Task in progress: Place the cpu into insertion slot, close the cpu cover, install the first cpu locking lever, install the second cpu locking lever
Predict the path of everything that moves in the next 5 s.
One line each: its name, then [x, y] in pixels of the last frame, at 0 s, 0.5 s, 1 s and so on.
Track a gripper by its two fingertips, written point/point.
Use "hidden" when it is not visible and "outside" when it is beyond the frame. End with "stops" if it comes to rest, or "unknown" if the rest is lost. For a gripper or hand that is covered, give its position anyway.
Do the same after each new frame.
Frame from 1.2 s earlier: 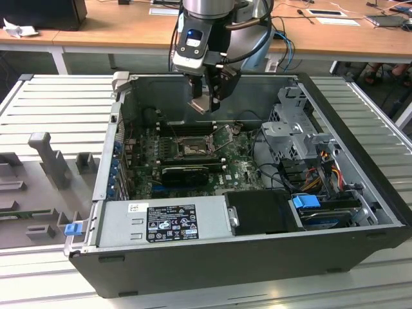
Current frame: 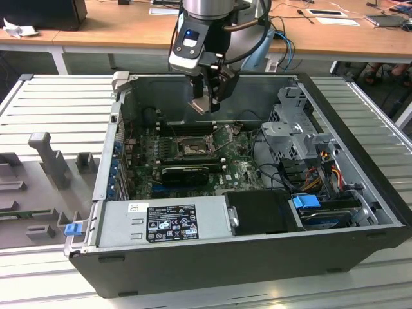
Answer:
square silver CPU: [203, 104] [203, 105] [203, 105] [203, 106] [204, 107] [204, 108] [204, 110] stops
gripper: [214, 120]/[199, 108] [214, 120]/[200, 108] [214, 120]/[200, 108] [213, 121]/[201, 108] [213, 123]/[202, 109] [213, 125]/[202, 111] [212, 126]/[202, 113] stops

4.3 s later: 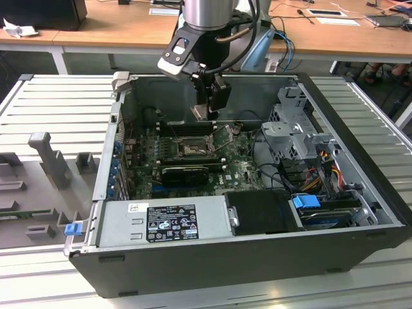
gripper: [212, 128]/[203, 114] [212, 128]/[203, 114] [212, 128]/[203, 114] [212, 129]/[204, 115] [212, 129]/[204, 115] [211, 130]/[204, 116] [211, 131]/[205, 117] [211, 133]/[204, 119] [210, 134]/[204, 120] stops

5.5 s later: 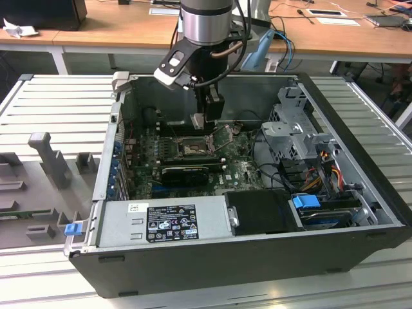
square silver CPU: [203, 121] [202, 122] [202, 124] [202, 127] [202, 129] [202, 131] [202, 133] [201, 135] [201, 137] stops
gripper: [209, 137]/[203, 123] [209, 138]/[203, 124] [209, 141]/[203, 127] [208, 146]/[204, 131] [206, 147]/[204, 133] [206, 148]/[204, 134] [205, 151]/[204, 137] [205, 155]/[203, 140] [204, 157]/[203, 142] [203, 156]/[201, 142] [201, 156]/[199, 142]

